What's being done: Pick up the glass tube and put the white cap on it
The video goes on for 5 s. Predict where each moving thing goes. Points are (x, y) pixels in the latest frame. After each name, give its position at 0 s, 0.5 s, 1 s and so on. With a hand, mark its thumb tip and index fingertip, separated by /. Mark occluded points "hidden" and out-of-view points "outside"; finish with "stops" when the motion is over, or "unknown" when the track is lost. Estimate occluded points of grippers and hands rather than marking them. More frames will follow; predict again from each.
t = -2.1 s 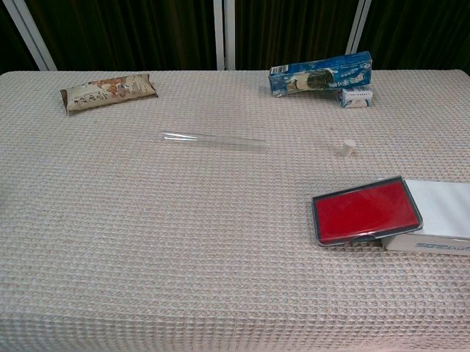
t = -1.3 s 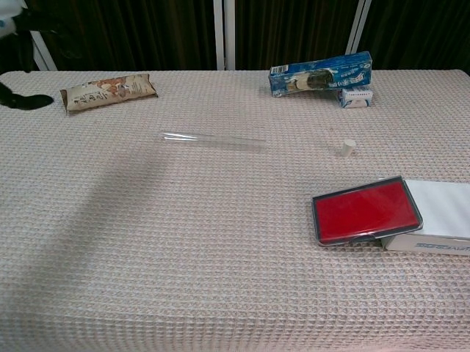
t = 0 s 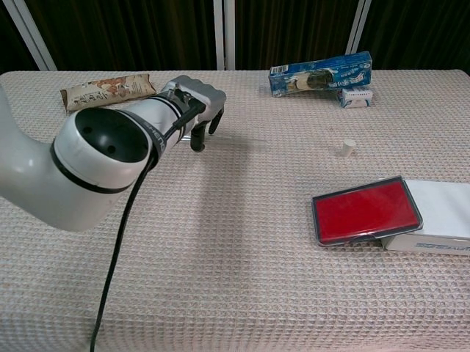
glass test tube: (214, 141) (214, 141) (213, 141) (213, 139) (212, 120) (183, 110) (170, 110) (169, 111) (169, 114) stops
white cap: (348, 147) (348, 147) (348, 147) (348, 147) (348, 147) (348, 147) (348, 147) (348, 147) (348, 147) (346, 147) (348, 135)
left robot hand: (200, 149)/(211, 133) (211, 154)/(220, 137) (212, 151)/(221, 138) (215, 150)/(222, 137) (210, 127)/(214, 117) (183, 118)/(188, 106) (168, 118)/(174, 106) (168, 119)/(174, 108) (169, 121)/(174, 109) stops
right robot hand: outside outside outside outside outside (428, 151)/(394, 100) (398, 149)/(372, 114) (361, 148)/(346, 132) (356, 149)/(345, 137) (348, 146)/(342, 137) (349, 135)/(345, 127)

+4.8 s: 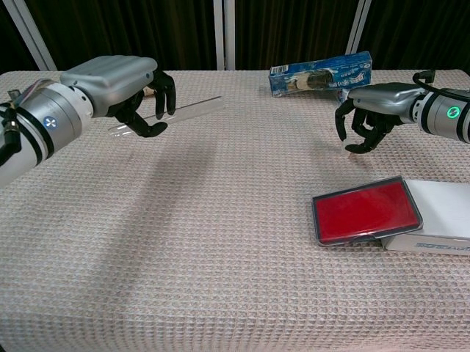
glass test tube: (166, 117) (173, 112) (199, 103) (221, 99) (230, 95) (232, 94) (233, 93) (228, 93) (201, 108) (175, 133) (180, 141)
white cap: (346, 147) (351, 111) (330, 37) (295, 29) (280, 36) (273, 34) (269, 36) (276, 43) (256, 79) (231, 128) (234, 137)
left robot hand: (166, 125)/(171, 113) (171, 120)/(176, 109) (196, 112)/(199, 101) (218, 108)/(221, 97) (228, 104)/(230, 93) (231, 102)/(233, 91) (231, 100)/(234, 91) (228, 100)/(231, 89) (201, 116)/(206, 105) (178, 139)/(183, 128) (165, 135)/(177, 111)
right robot hand: (347, 147)/(343, 139) (353, 111)/(348, 102) (335, 33)/(330, 21) (299, 24)/(295, 12) (284, 30)/(280, 18) (277, 29)/(273, 17) (271, 29)/(267, 18) (270, 27)/(269, 22) (313, 39)/(314, 0) (419, 67)/(433, 11) outside

